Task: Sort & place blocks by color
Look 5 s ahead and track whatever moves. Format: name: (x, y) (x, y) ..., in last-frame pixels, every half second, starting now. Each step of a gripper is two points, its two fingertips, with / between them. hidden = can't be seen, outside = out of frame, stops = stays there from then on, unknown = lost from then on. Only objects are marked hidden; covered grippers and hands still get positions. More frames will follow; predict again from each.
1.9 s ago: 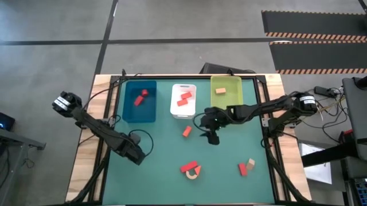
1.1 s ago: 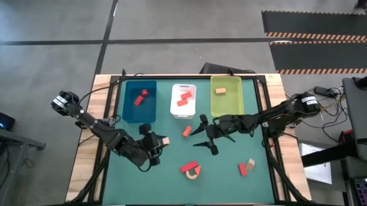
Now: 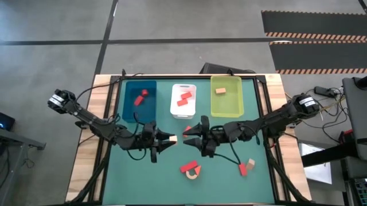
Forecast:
small wooden cube: (173, 138) (177, 136) (181, 134) hidden hidden hidden hidden hidden hidden hidden hidden
robot's left gripper: (175, 137)/(175, 141) (180, 132)/(181, 137) (183, 131)/(183, 136) (183, 131)/(183, 136) (177, 124)/(178, 135) (172, 115)/(176, 124) (178, 116)/(183, 125) (187, 120)/(191, 128) (187, 122)/(192, 129) (185, 123)/(191, 130) (185, 127)/(189, 135)
robot's right gripper: (183, 142)/(183, 134) (182, 141)/(182, 133) (182, 140)/(182, 133) (182, 138)/(182, 134) (183, 127)/(184, 122) (199, 98)/(201, 94) (223, 94)/(225, 91) (227, 99)/(229, 97) (224, 98)/(227, 95) stops

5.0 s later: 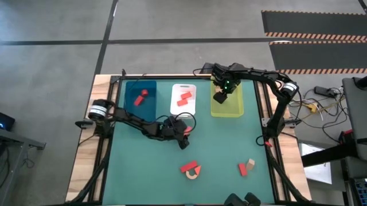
orange cylinder block: (187, 130) (187, 130) (187, 129) (185, 128) (179, 126) (179, 125) (179, 125) (179, 125) (178, 121) (180, 110) (183, 97)
robot's left gripper: (185, 127)/(189, 135) (186, 130)/(188, 133) (189, 130)/(191, 134) (186, 124)/(187, 130) (180, 124)/(181, 130) (180, 123)/(181, 129) (180, 123)/(181, 129) (180, 123)/(181, 129) (179, 122)/(180, 132) (166, 114)/(168, 124) (159, 109)/(162, 119)
robot's right gripper: (222, 97)/(227, 93) (222, 94)/(227, 89) (213, 92)/(216, 86) (202, 112)/(203, 103) (196, 121)/(196, 112) (187, 125)/(186, 115) (179, 128)/(178, 118) (178, 127)/(176, 122) (176, 124)/(175, 119) (179, 107)/(180, 103) (186, 95)/(187, 91)

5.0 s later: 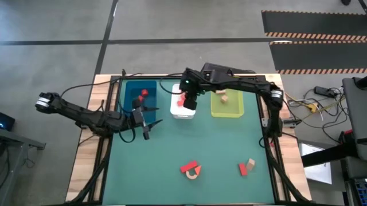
orange cylinder block: (183, 97) hidden hidden hidden hidden hidden (182, 108) stops
robot's right gripper: (186, 95)/(187, 91) (180, 101)/(180, 97) (180, 105)/(180, 102) (180, 109)/(180, 105) (179, 110)/(180, 104) (180, 107)/(181, 101) (183, 125)/(183, 118) (197, 155)/(197, 148) (225, 171)/(230, 167) (239, 173)/(244, 170) (241, 174)/(248, 170)

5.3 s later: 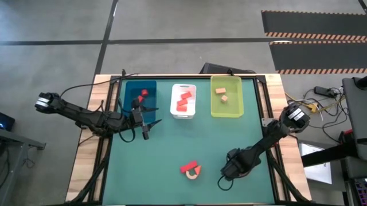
red rectangular block: hidden (239, 169) (220, 142) (200, 126) (189, 129) (182, 129) (181, 129) (181, 128) (180, 128) (179, 126) (170, 113)
robot's left gripper: (159, 109)/(161, 119) (158, 109)/(161, 119) (161, 111)/(164, 121) (167, 114)/(170, 123) (175, 124)/(175, 134) (178, 125)/(179, 135) (179, 125)/(181, 135) (180, 128)/(180, 133) (180, 128)/(180, 132) (179, 126)/(180, 131) (169, 115)/(171, 118)
robot's right gripper: (238, 174)/(245, 170) (236, 173)/(239, 170) (221, 145)/(223, 142) (197, 128)/(197, 124) (188, 133)/(187, 128) (180, 132)/(179, 127) (180, 131)/(179, 126) (179, 131)/(179, 126) (179, 130)/(179, 124) (183, 130)/(183, 120) (199, 114)/(200, 104)

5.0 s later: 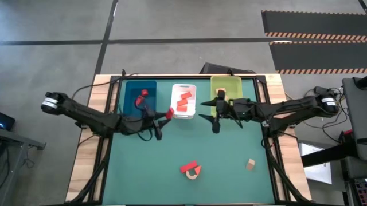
red rectangular block: (170, 113) (147, 100) (147, 102) hidden hidden hidden hidden hidden hidden hidden hidden
robot's left gripper: (169, 115)/(171, 118) (142, 105)/(146, 107) (138, 104)/(141, 106) (137, 107)/(140, 110) (137, 106)/(140, 110) (137, 104)/(142, 109) (157, 102)/(161, 108) (163, 105)/(166, 112) stops
robot's right gripper: (199, 114)/(200, 104) (201, 112)/(203, 103) (202, 112)/(204, 103) (202, 112)/(204, 103) (202, 112)/(204, 103) (204, 115)/(206, 106) (209, 136)/(210, 129) (227, 159)/(232, 156) (244, 168)/(252, 164) (247, 167)/(256, 165) (247, 166)/(255, 164)

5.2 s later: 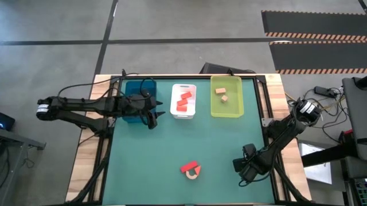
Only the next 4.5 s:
wooden rectangular block: hidden hidden (231, 153) (218, 136) hidden hidden hidden (229, 90) hidden (229, 90)
robot's left gripper: (163, 104)/(165, 111) (163, 105)/(166, 112) (164, 105)/(166, 113) (164, 106)/(166, 113) (163, 106)/(166, 113) (163, 106)/(166, 113) (163, 106)/(166, 113) (163, 106)/(166, 113) (163, 108)/(166, 115) (164, 117)/(166, 124)
robot's right gripper: (247, 165)/(254, 164) (248, 166)/(252, 165) (231, 159)/(235, 158) (215, 132)/(218, 130) (221, 95)/(225, 93) (228, 86)/(231, 85) (229, 88)/(232, 86) (228, 88)/(234, 86) (221, 90)/(226, 86) (206, 116)/(209, 110)

